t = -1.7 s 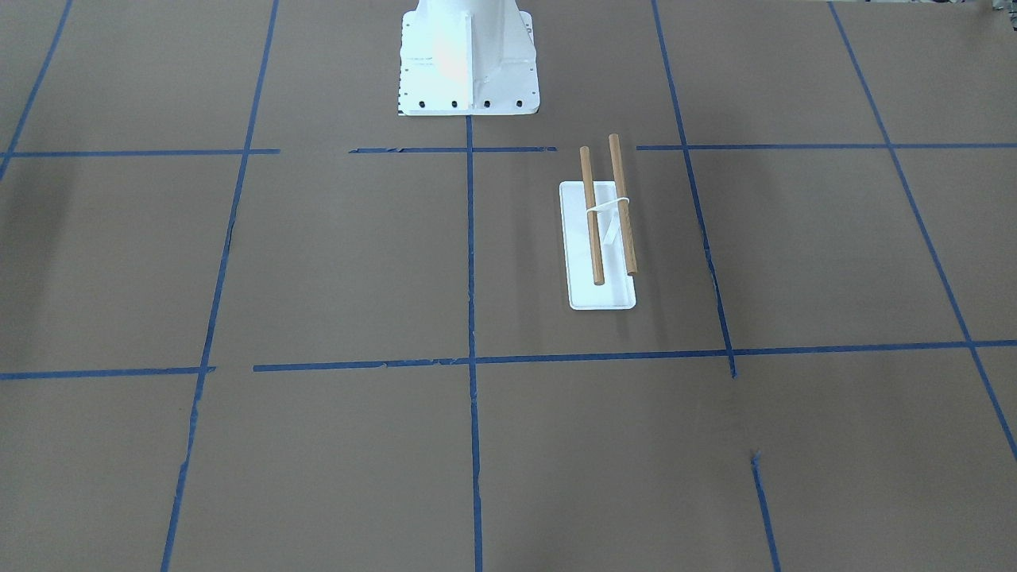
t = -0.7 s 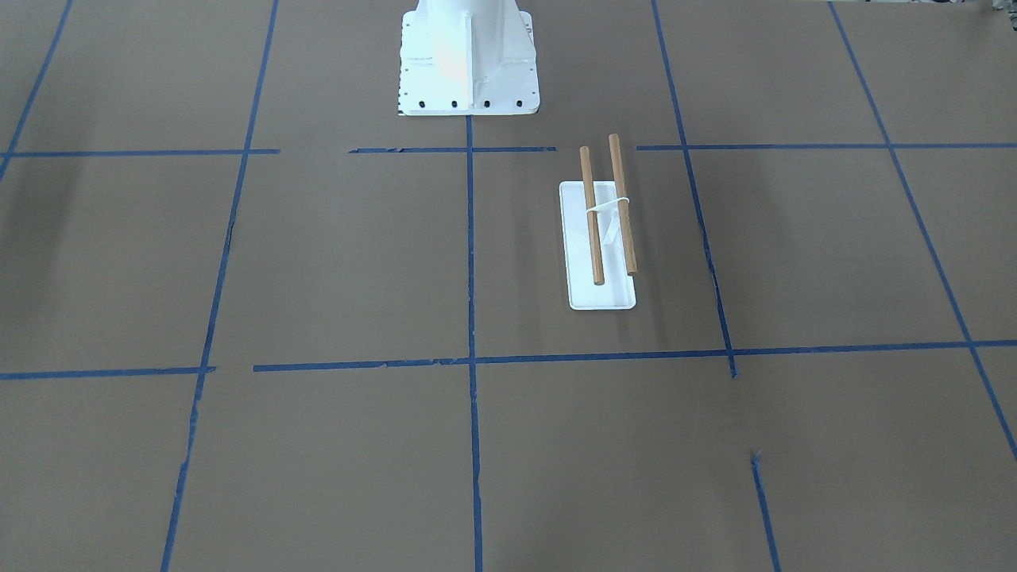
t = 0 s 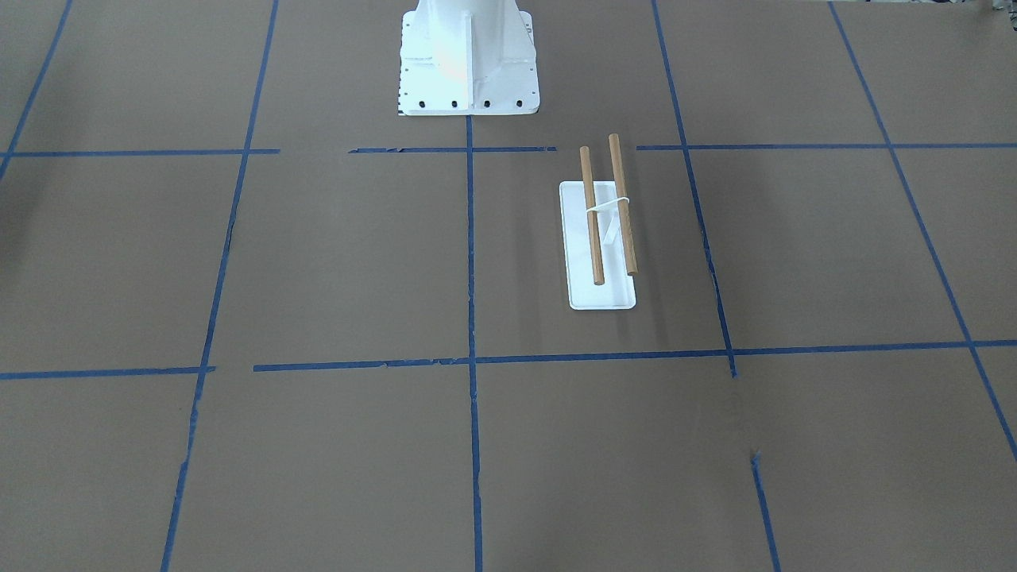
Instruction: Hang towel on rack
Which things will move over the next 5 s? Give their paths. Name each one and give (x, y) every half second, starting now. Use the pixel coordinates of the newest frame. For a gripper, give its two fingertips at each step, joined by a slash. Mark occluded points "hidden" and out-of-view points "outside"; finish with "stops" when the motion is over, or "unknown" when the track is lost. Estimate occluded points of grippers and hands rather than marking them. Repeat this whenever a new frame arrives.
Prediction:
purple towel: hidden hidden hidden hidden hidden (298, 292) (399, 273) (423, 259) (447, 237) (460, 219) (460, 214)
robot's left gripper: outside outside outside outside (972, 289)/(899, 273) (765, 264)/(709, 266) (612, 227)/(566, 243) (545, 221)/(504, 245) (523, 220)/(481, 244) (510, 216)/(469, 240) (482, 219)/(464, 227)
robot's right gripper: outside outside outside outside (106, 276)/(104, 277) (276, 262)/(274, 264) (364, 233)/(362, 235) (408, 206)/(406, 208) (438, 186)/(436, 188) (451, 166)/(449, 168) (453, 163)/(452, 165)

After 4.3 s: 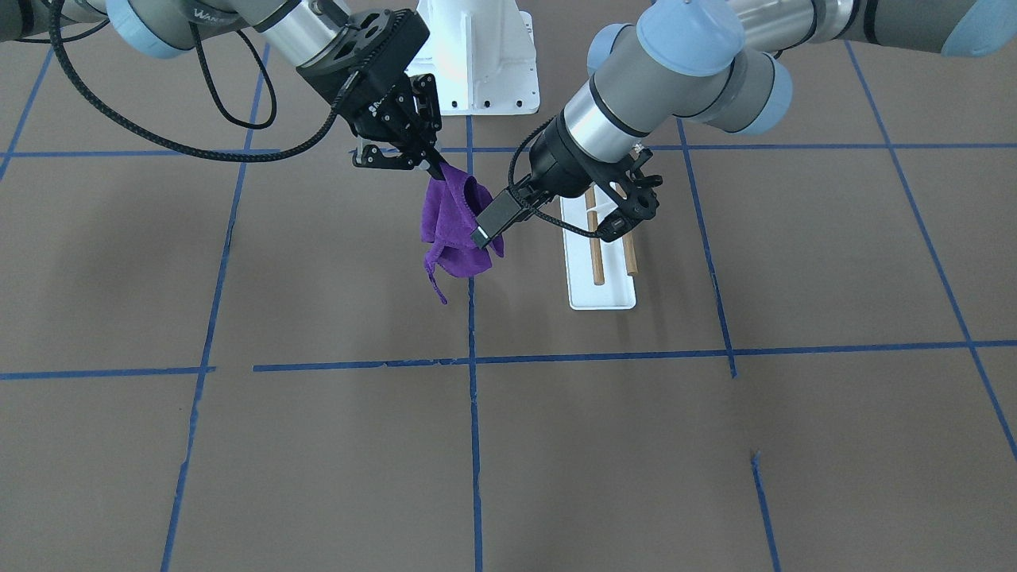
purple towel: (459, 221) (460, 216) (460, 211) (476, 216) (510, 234) (545, 251) (588, 250) (614, 244) (608, 248) stops
robot's left gripper: (516, 218)/(474, 242) (495, 217)/(464, 233) (475, 218)/(465, 223) (476, 221)/(475, 221) (492, 224)/(490, 225) (553, 213)/(552, 213) (653, 231)/(652, 231) (704, 242)/(703, 243) (728, 249)/(710, 253) (809, 251)/(760, 249) (985, 263)/(916, 250)
robot's right gripper: (446, 175)/(445, 176) (453, 163)/(452, 165) (454, 162)/(453, 164) (452, 162)/(450, 166) (434, 151)/(394, 198) (355, 213)/(294, 250) (217, 313)/(147, 349) (95, 341)/(17, 383) (21, 334)/outside outside outside

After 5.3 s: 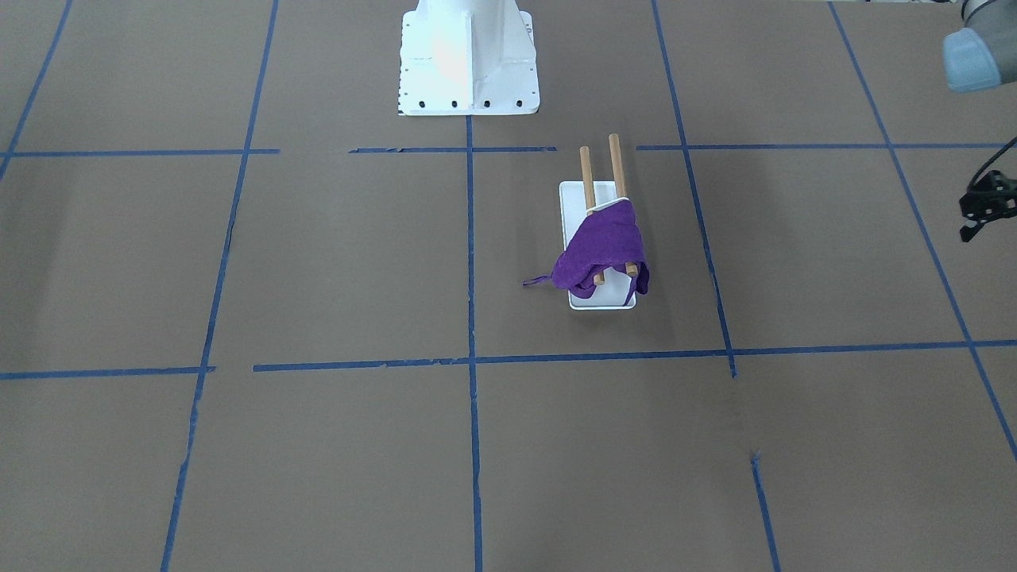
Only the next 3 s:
robot's left gripper: outside/(1000, 227) outside/(1015, 204) outside outside stops

